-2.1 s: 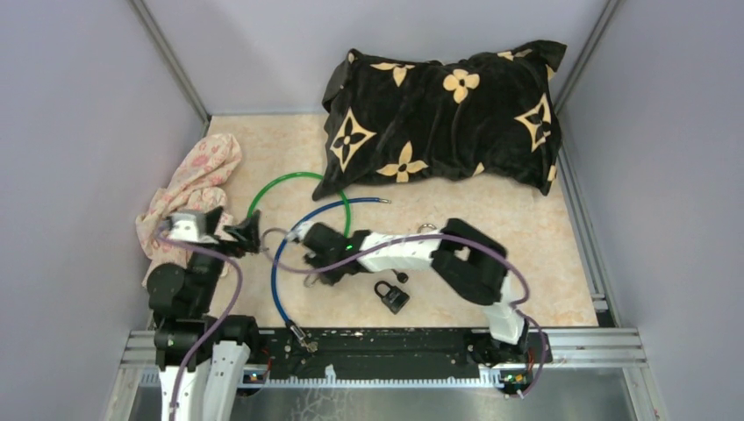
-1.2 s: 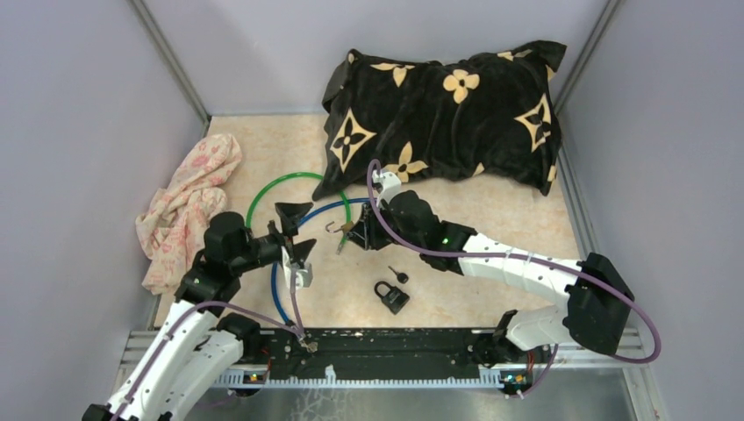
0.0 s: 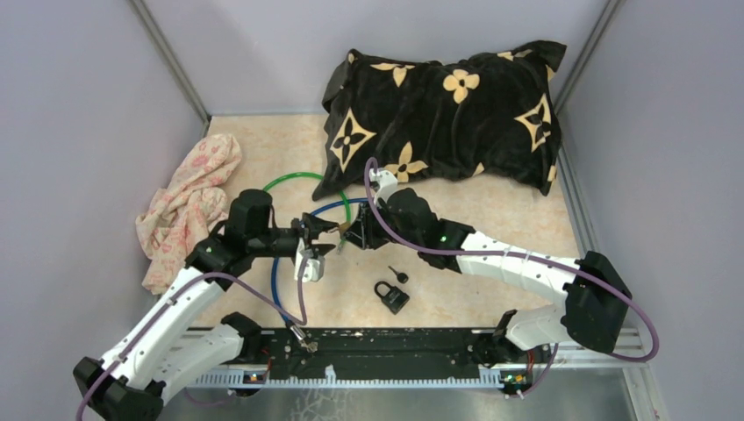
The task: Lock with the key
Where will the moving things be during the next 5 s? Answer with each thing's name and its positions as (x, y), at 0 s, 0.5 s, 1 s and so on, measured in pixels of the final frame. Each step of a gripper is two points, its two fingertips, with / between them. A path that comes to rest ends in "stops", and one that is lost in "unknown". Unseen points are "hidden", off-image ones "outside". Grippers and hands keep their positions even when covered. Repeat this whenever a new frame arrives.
small brass padlock: (339, 229) (340, 229) (342, 227) (352, 237) stops
robot's left gripper: (338, 226)/(336, 246) (337, 223)/(336, 235) (336, 223)/(336, 223) (345, 236)/(345, 236) (344, 237)/(344, 237) (339, 231)/(339, 239) (337, 230)/(338, 244) (342, 237)/(342, 244) (343, 238)/(343, 238) (349, 234)/(349, 234) (345, 238)/(345, 238)
robot's right gripper: (345, 233)/(351, 230) (346, 234)/(352, 231) (337, 237)/(359, 222) (365, 252)/(373, 221) (349, 241)/(349, 228) stops

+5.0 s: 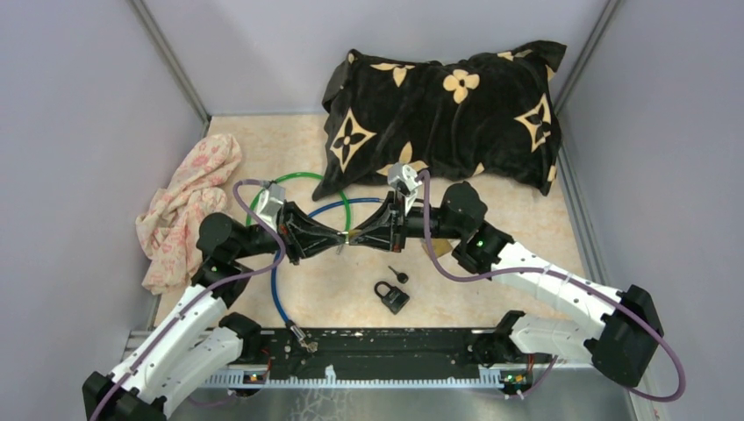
small brass padlock: (351, 237) (352, 240) (351, 242) (343, 236) (363, 255) (380, 246) (384, 244) (384, 244) (384, 244) (384, 244) hidden
small padlock keys: hidden hidden (374, 245) (402, 238) (406, 236) (398, 239) (398, 240) (398, 240) (398, 240) (398, 240) hidden
green cable lock: (299, 210) (299, 210) (299, 210) (299, 210) (299, 210) (299, 210) (299, 210) (299, 210) (305, 226) (313, 244) (319, 244)
silver cable lock keys: hidden hidden hidden hidden hidden hidden hidden (260, 251) (268, 280) (278, 314) (276, 314)
robot's left gripper: (345, 237)/(345, 238) (342, 240)/(342, 240) (341, 241)/(341, 241) (333, 235)/(333, 235) (358, 252)/(358, 252) (371, 239)/(389, 238) (315, 195)/(341, 199) (252, 216)/(282, 208) (258, 208)/(291, 214) (279, 208)/(299, 235) (293, 207)/(304, 225)
robot's right gripper: (349, 236)/(349, 233) (363, 255)/(367, 225) (362, 239)/(362, 237) (406, 232)/(406, 232) (405, 234)/(405, 234) (393, 230)/(396, 230) (369, 219)/(393, 213) (344, 218)/(359, 214) (360, 220)/(361, 219) (357, 227)/(358, 226) (363, 228)/(364, 227)

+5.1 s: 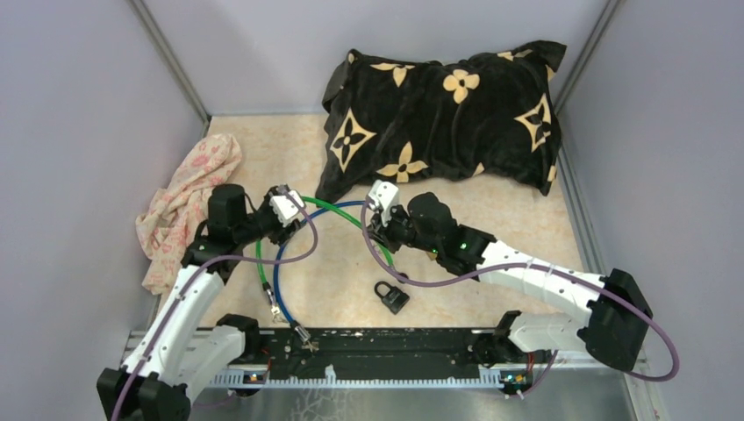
green cable lock: (320, 244) (323, 260) (319, 260) (330, 247) (336, 211) (306, 188) (267, 174) (250, 172) (242, 171) (238, 174) (235, 177)
silver cable lock keys: (276, 314) (292, 330) (295, 330) (304, 324) (333, 279) (337, 239) (332, 210) (331, 209) (329, 205) (328, 207) (323, 212)
robot's left gripper: (293, 204)/(305, 222) (296, 191)/(310, 222) (304, 211)/(305, 214) (299, 205)/(310, 228) (301, 216)/(313, 237) (317, 232)/(318, 235) (278, 201)/(279, 203) (274, 200)/(275, 202) stops
robot's right gripper: (365, 230)/(365, 229) (367, 233)/(368, 231) (359, 243)/(367, 229) (373, 224)/(375, 222) (383, 186)/(384, 183) (378, 174)/(380, 171) (301, 166)/(303, 163) (282, 160)/(284, 157) (279, 162)/(281, 158) (272, 168)/(274, 164) (269, 180)/(273, 172)

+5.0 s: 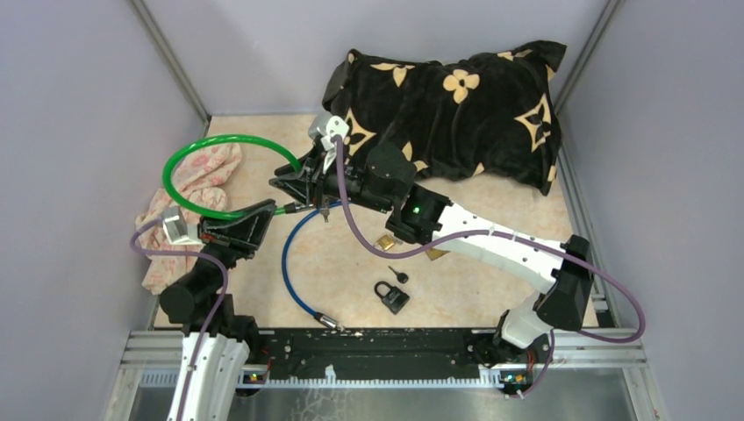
green cable lock: (235, 177) (235, 177) (234, 179) (235, 181) (236, 183) (232, 183) (218, 180) stops
robot's right gripper: (269, 180)/(273, 173) (285, 203)/(304, 166) (291, 178)/(292, 177) (300, 197)/(304, 181) (305, 227)/(313, 189) (299, 222)/(299, 216) (287, 226)/(287, 219) (297, 240)/(295, 204) (311, 226)/(316, 202) (309, 245)/(320, 216) (307, 236)/(314, 217)

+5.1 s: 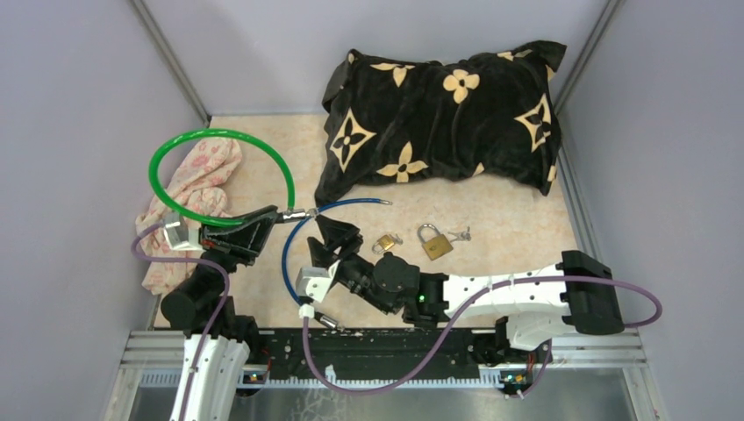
silver cable lock keys: (314, 214) (316, 216) (317, 217) (318, 219) (319, 223) (319, 226) hidden (317, 225) (319, 223) (317, 223) (325, 228)
robot's right gripper: (308, 235)/(315, 216) (307, 228)/(317, 202) (309, 222)/(314, 204) (295, 200)/(307, 161) (273, 193)/(273, 191) (274, 203)/(275, 193) (302, 198)/(313, 181) (310, 218)/(314, 214) (308, 216)/(308, 216) (311, 222)/(311, 221) (318, 220)/(318, 219)

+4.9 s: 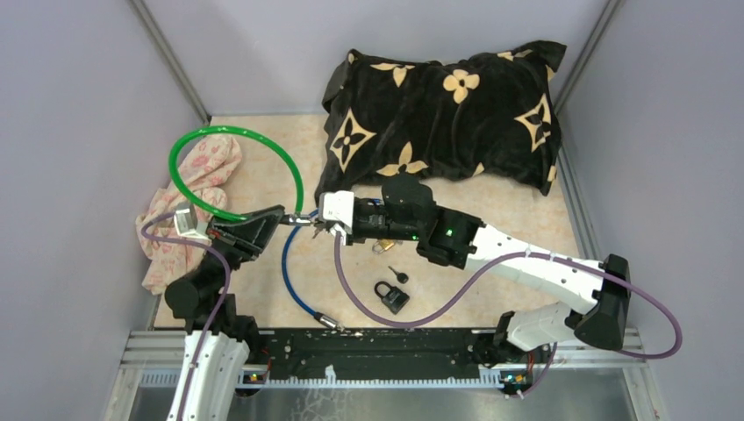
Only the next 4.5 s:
green cable lock: (236, 174) (236, 180) (316, 231) (337, 257) stops
silver cable lock keys: (317, 227) (382, 237) (375, 241) (354, 249) (339, 249) stops
robot's left gripper: (280, 205)/(280, 207) (277, 201)/(278, 203) (330, 259)/(331, 258) (337, 289)/(348, 273) (317, 288)/(331, 264) (289, 261)/(306, 240) (273, 243)/(291, 225) (270, 214)/(296, 232) (274, 237)/(291, 249) (280, 239)/(292, 244)
robot's right gripper: (314, 222)/(315, 221) (386, 234)/(386, 233) (378, 234)/(378, 233) (354, 249)/(354, 248) (336, 248)/(353, 240) (357, 201)/(372, 184) (371, 205)/(372, 204) (363, 189)/(363, 189) (361, 205)/(377, 180) (368, 210)/(378, 196)

